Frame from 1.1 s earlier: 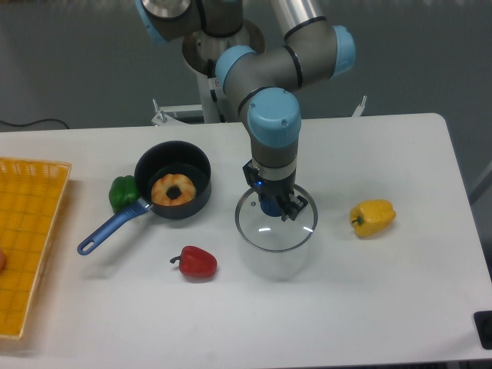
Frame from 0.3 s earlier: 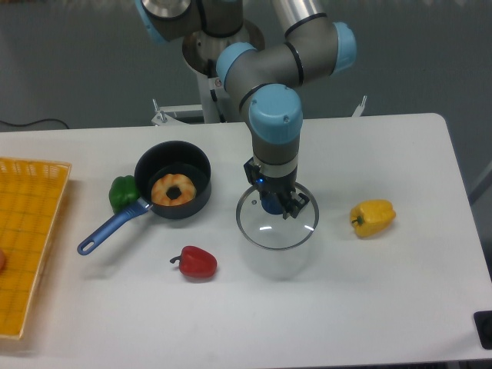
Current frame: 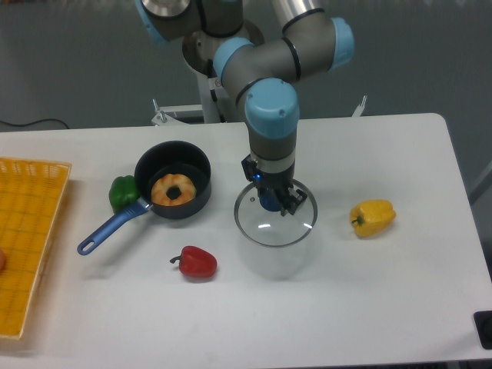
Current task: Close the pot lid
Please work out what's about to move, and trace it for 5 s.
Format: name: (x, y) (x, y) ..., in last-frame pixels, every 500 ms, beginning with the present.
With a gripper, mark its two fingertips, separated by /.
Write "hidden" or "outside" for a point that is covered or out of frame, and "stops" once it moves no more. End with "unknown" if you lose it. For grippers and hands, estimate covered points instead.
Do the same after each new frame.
glass lid with blue knob: (275, 213) (253, 198) (216, 181) (185, 172) (172, 165) (170, 164) (172, 166) (171, 169) stops
gripper: (282, 215)/(265, 202) (266, 204)/(250, 191) (217, 183)/(201, 170) (184, 177)/(170, 163) (169, 170)/(156, 157) (167, 170)/(154, 156) (168, 171)/(155, 158) (170, 175)/(156, 162) (166, 176)/(153, 163) (176, 180)/(151, 155) (178, 176)/(152, 149)

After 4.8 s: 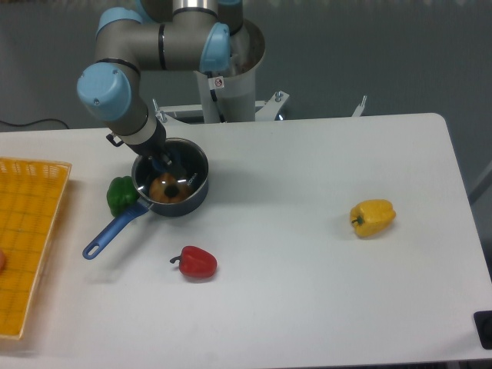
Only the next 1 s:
gripper: (176, 180)/(151, 154) (218, 181)/(185, 156) (316, 184)/(289, 151)

